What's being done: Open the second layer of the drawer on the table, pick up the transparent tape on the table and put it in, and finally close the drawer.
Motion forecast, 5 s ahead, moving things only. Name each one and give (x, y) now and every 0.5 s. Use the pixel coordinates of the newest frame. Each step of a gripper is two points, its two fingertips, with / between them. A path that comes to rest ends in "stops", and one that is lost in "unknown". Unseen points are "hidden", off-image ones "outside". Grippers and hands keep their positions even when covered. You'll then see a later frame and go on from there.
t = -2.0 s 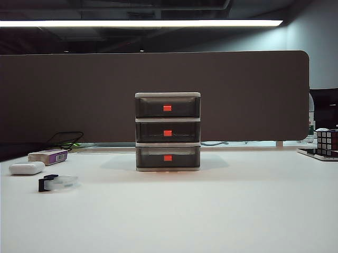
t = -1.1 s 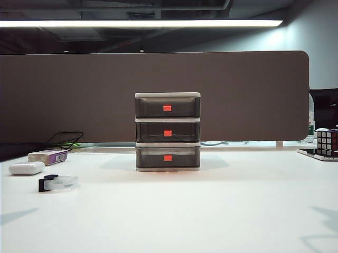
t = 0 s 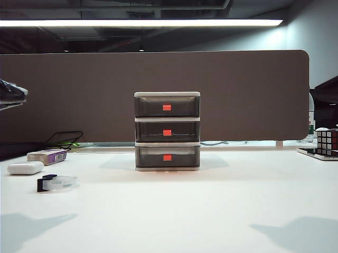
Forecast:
robot's left gripper: (18, 99)/(20, 96) (37, 98)/(40, 95) (56, 108)/(67, 101) (80, 83)/(89, 76) (78, 98)/(95, 89) (122, 109)/(138, 100) (149, 113)/(169, 110) (159, 131)/(179, 130) (158, 130)/(179, 128) (162, 130)/(182, 128) (159, 133)/(179, 131)
robot's right gripper: (324, 86)/(324, 86) (321, 64)/(321, 64) (299, 70)/(299, 70) (246, 70)/(246, 70) (220, 71)/(220, 71) (215, 65)/(215, 65) (213, 67)/(213, 67) (211, 83)/(211, 83) (209, 97)/(209, 97) (199, 93)/(199, 93) (199, 93)/(199, 93)

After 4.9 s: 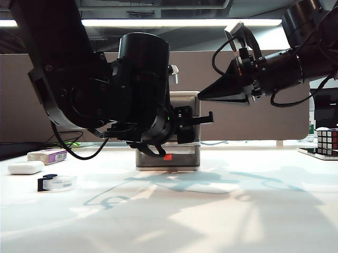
robot's left gripper: (160, 134)/(180, 132) (156, 134)/(176, 132) (160, 133)/(171, 132) (161, 133)/(172, 132) (161, 133)/(172, 132) (166, 132)/(168, 132) (166, 134)/(167, 134) (166, 135)/(167, 135) (160, 138)/(162, 137) (172, 140)/(174, 140) (167, 154)/(168, 154)
robot's right gripper: (199, 93)/(199, 93) (199, 93)/(199, 93) (199, 93)/(199, 93) (199, 94)/(199, 94) (199, 94)/(199, 94) (199, 95)/(199, 95) (189, 96)/(189, 96) (177, 102)/(177, 102) stops

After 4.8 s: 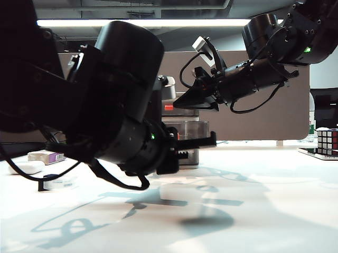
transparent tape with black dispenser: (58, 183) (58, 183) (58, 183) (58, 183) (58, 183) (58, 183) (58, 183) (58, 183) (57, 183) (72, 129) (116, 102)
robot's left gripper: (169, 159)/(170, 159) (115, 125)/(141, 126) (51, 89)/(87, 108) (7, 138)/(36, 142) (29, 174)/(56, 176) (35, 179)/(63, 181) (57, 180)/(84, 185) (51, 183)/(79, 189) (60, 185)/(74, 188) (64, 151)/(77, 153) (118, 82)/(129, 82)
robot's right gripper: (175, 101)/(175, 101) (175, 103)/(175, 103) (173, 104)/(173, 104) (172, 107)/(172, 107) (172, 107)/(172, 107) (172, 106)/(172, 106) (172, 107)/(172, 107) (173, 109)/(173, 109) stops

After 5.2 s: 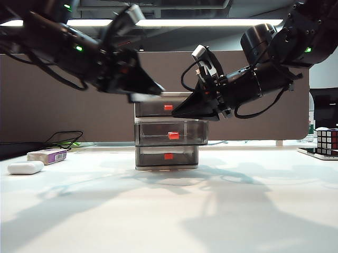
transparent tape with black dispenser: (144, 95) (157, 115) (161, 137) (161, 137) (160, 136) (160, 136) (160, 136) (161, 135) (162, 134) (164, 133) (166, 133)
robot's left gripper: (146, 93)/(158, 92) (158, 107)/(174, 108) (156, 101)/(171, 101) (142, 85)/(142, 85) (155, 132)/(155, 132) (158, 126)/(159, 126) (155, 122)/(156, 122) (154, 138)/(155, 139) (152, 134)/(153, 134) (150, 126)/(151, 126) (155, 126)/(156, 127)
robot's right gripper: (173, 110)/(173, 110) (172, 110)/(172, 110) (172, 108)/(172, 108) (172, 52)/(172, 52) (168, 63)/(168, 63) (162, 84)/(162, 84) (161, 85)/(161, 85) (161, 86)/(161, 86) (161, 87)/(161, 87) stops

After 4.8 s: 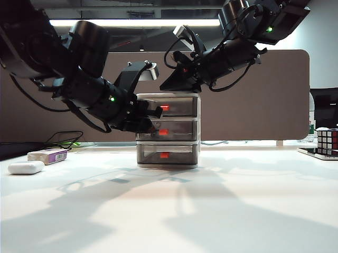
robot's left gripper: (153, 130)/(154, 131) (155, 121)/(156, 121) (122, 82)/(123, 82) (51, 59)/(53, 59) (44, 84)/(46, 84) (6, 69)/(8, 69) outside outside outside outside outside
robot's right gripper: (161, 89)/(161, 89) (161, 90)/(161, 90) (167, 69)/(167, 69) (206, 38)/(206, 38) (271, 65)/(271, 65) (306, 65)/(306, 65) (329, 69)/(329, 69) outside outside outside outside

